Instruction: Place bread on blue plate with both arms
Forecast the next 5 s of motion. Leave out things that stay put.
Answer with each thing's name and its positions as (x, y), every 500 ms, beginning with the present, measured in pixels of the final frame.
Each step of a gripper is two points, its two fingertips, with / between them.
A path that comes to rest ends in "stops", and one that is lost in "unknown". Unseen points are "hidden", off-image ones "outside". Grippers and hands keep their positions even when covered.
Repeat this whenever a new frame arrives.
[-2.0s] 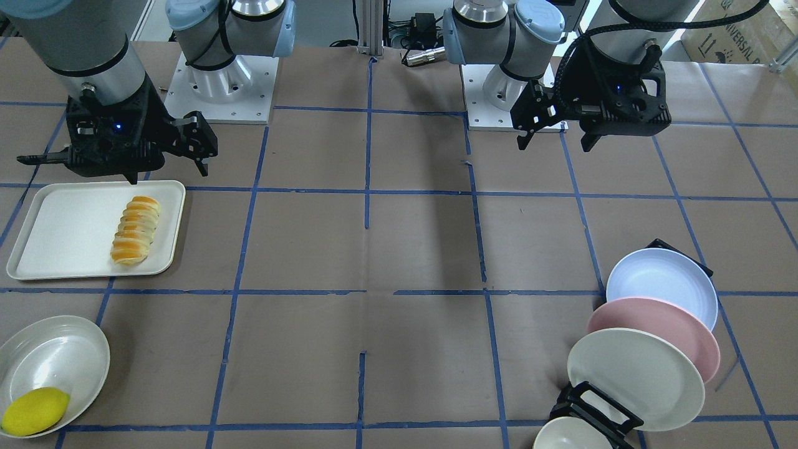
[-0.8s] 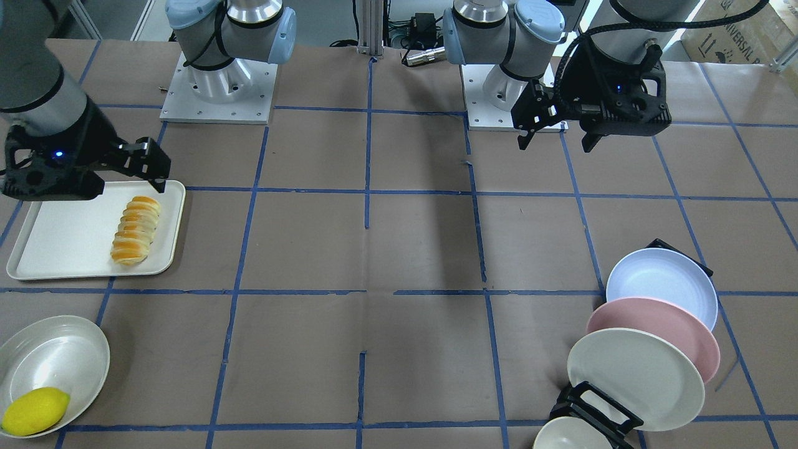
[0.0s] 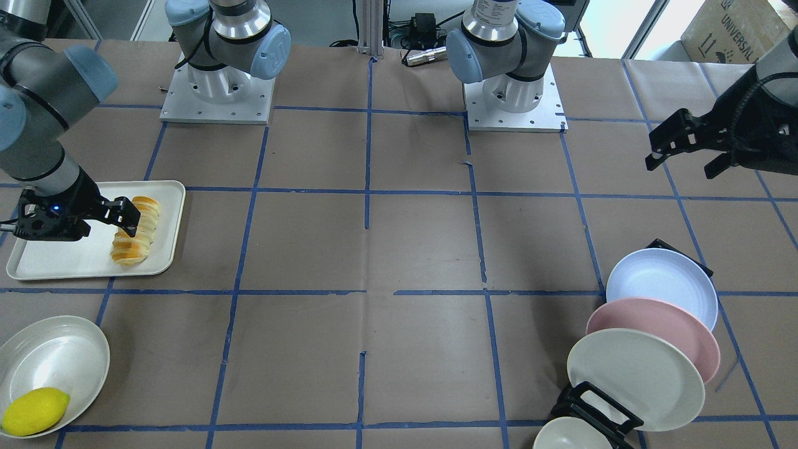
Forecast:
striped bread loaf: (135, 229) (136, 229) (138, 229) (132, 221) (120, 205) (108, 188) (108, 160) (178, 165) (219, 171) (222, 179) (225, 186)
blue plate: (662, 294) (662, 294) (662, 294) (662, 293) (661, 291) (660, 289) (675, 278) (665, 234) (624, 209) (540, 206) (466, 207)
robot's left gripper: (710, 176)/(655, 168) (759, 220)/(710, 208) (778, 287)/(736, 274) (744, 321)/(711, 307) (713, 318)/(692, 309) (701, 307)/(697, 305) (723, 294)/(720, 293) (731, 249)/(728, 248) (672, 202)/(669, 201) (581, 194)/(578, 193) (509, 218)/(506, 217)
robot's right gripper: (134, 233)/(91, 232) (147, 231)/(108, 231) (152, 231)/(119, 231) (150, 229)/(137, 230) (139, 215)/(134, 215) (114, 190)/(109, 190) (113, 154)/(106, 154) (197, 150)/(190, 150) (227, 171)/(219, 171) (228, 174)/(220, 175) (229, 178)/(222, 178)

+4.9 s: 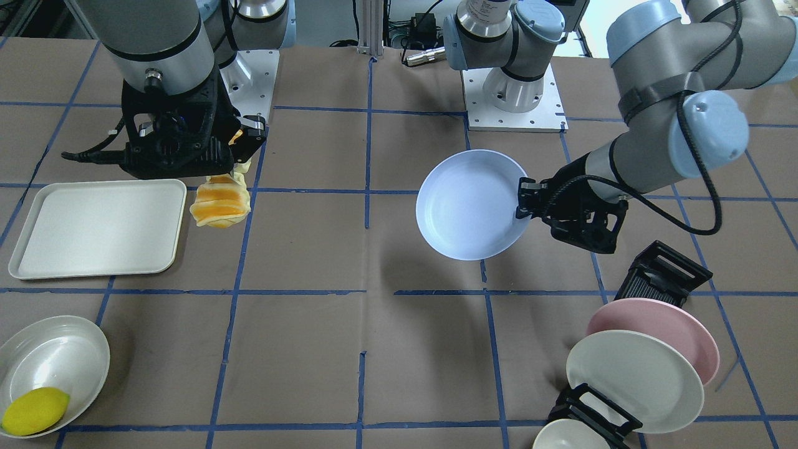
striped bread loaf: (224, 186) (225, 187) (225, 189) (225, 190) (224, 191) (245, 211) (289, 247) (332, 284) (359, 304) (366, 304) (372, 303)
blue plate: (473, 205) (440, 215) (412, 228) (393, 248) (374, 267) (367, 277) (370, 278) stops
robot's left gripper: (521, 215)/(518, 214) (482, 222)/(479, 221) (455, 239)/(452, 238) (421, 267)/(418, 266) (414, 273)/(410, 271) (416, 286)/(403, 281) (473, 263)/(434, 253) (565, 204)/(513, 200) (587, 160)/(531, 158) (582, 151)/(527, 148) (588, 151)/(531, 149)
robot's right gripper: (229, 177)/(221, 178) (229, 179)/(222, 180) (229, 180)/(222, 181) (227, 181)/(220, 182) (227, 182)/(220, 183) (229, 184)/(221, 184) (278, 238)/(271, 238) (350, 287)/(344, 288) (361, 292)/(356, 293) (368, 297)/(363, 298) (374, 297)/(369, 298)

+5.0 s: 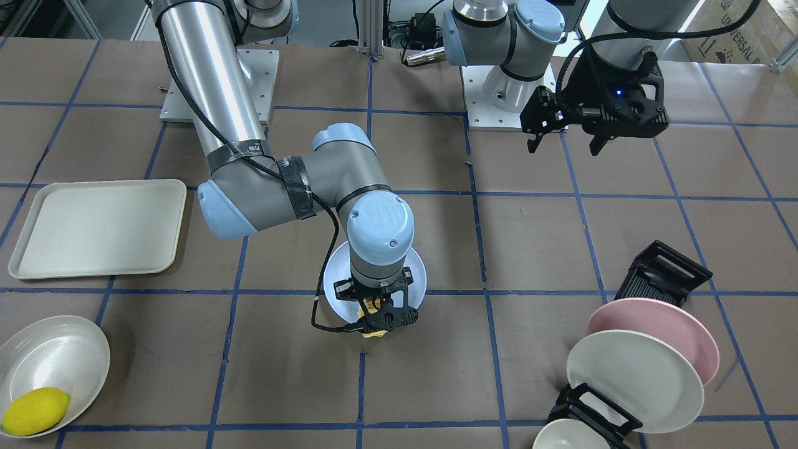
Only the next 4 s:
robot's right gripper: (373, 297)/(368, 298) (381, 294)/(357, 299) (391, 291)/(344, 301) (353, 319)/(295, 325) (242, 320)/(169, 315) (174, 228)/(103, 213) (197, 181)/(132, 175) (211, 162)/(147, 157) (207, 165)/(141, 160)

